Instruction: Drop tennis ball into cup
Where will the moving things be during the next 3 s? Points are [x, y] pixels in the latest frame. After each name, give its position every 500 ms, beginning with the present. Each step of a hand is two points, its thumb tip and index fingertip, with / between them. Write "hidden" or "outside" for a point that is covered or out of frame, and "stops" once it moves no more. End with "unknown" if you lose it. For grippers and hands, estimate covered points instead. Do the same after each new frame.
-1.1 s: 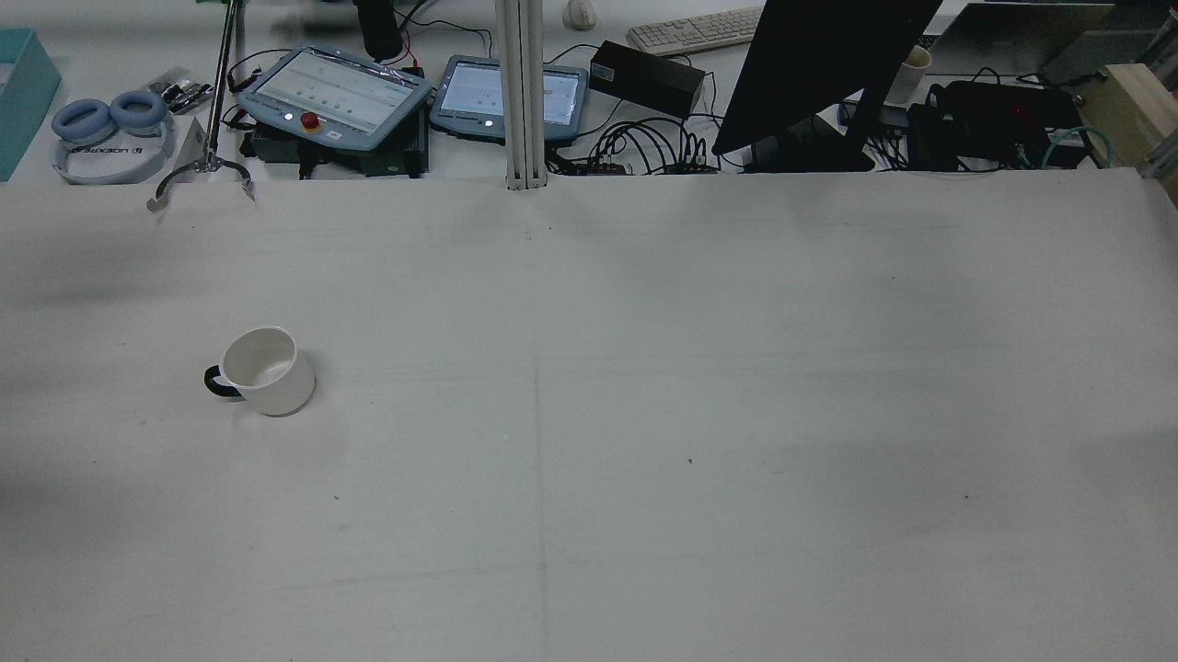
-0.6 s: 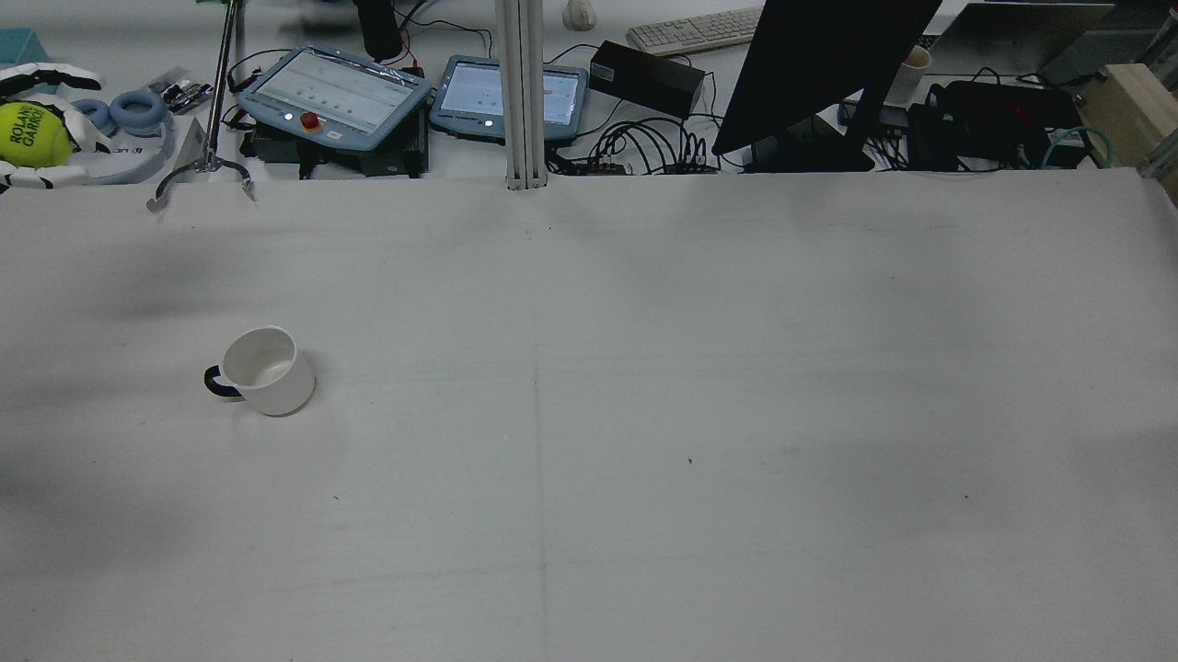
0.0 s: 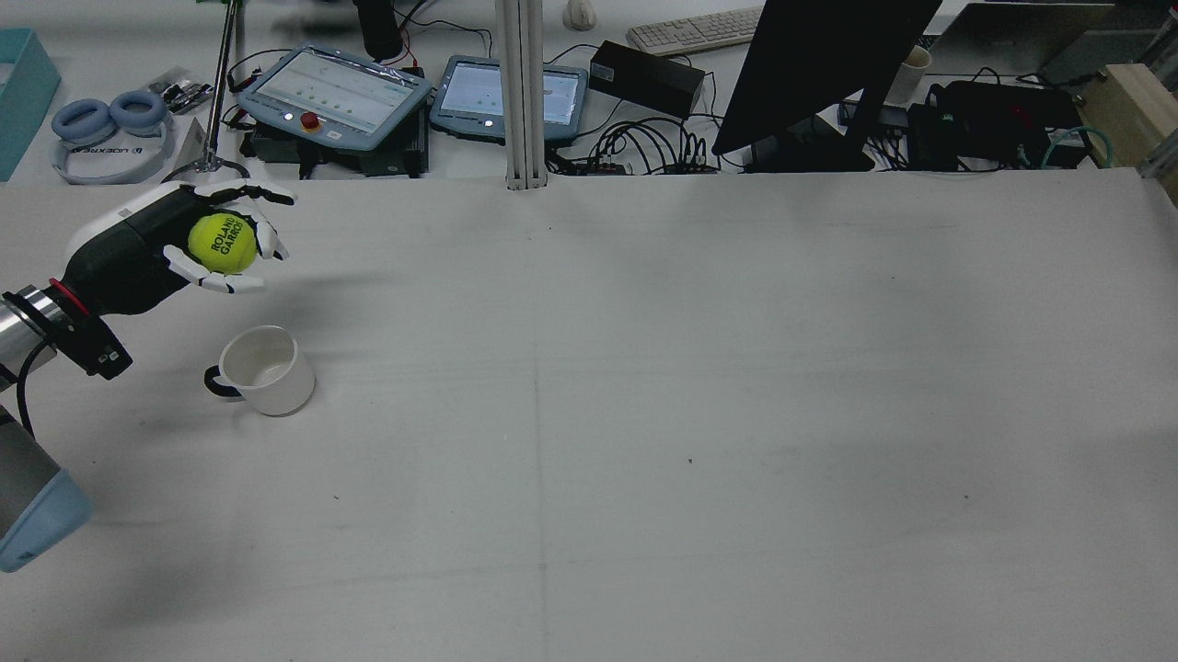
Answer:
yellow tennis ball: [223, 243] [245, 288] [250, 298] [267, 364] stops
five-fingered robot hand: [263, 283]/[283, 256] [283, 330]/[297, 303] [260, 324]/[282, 314] [255, 310]/[278, 301] [101, 145]/[180, 125] outside outside

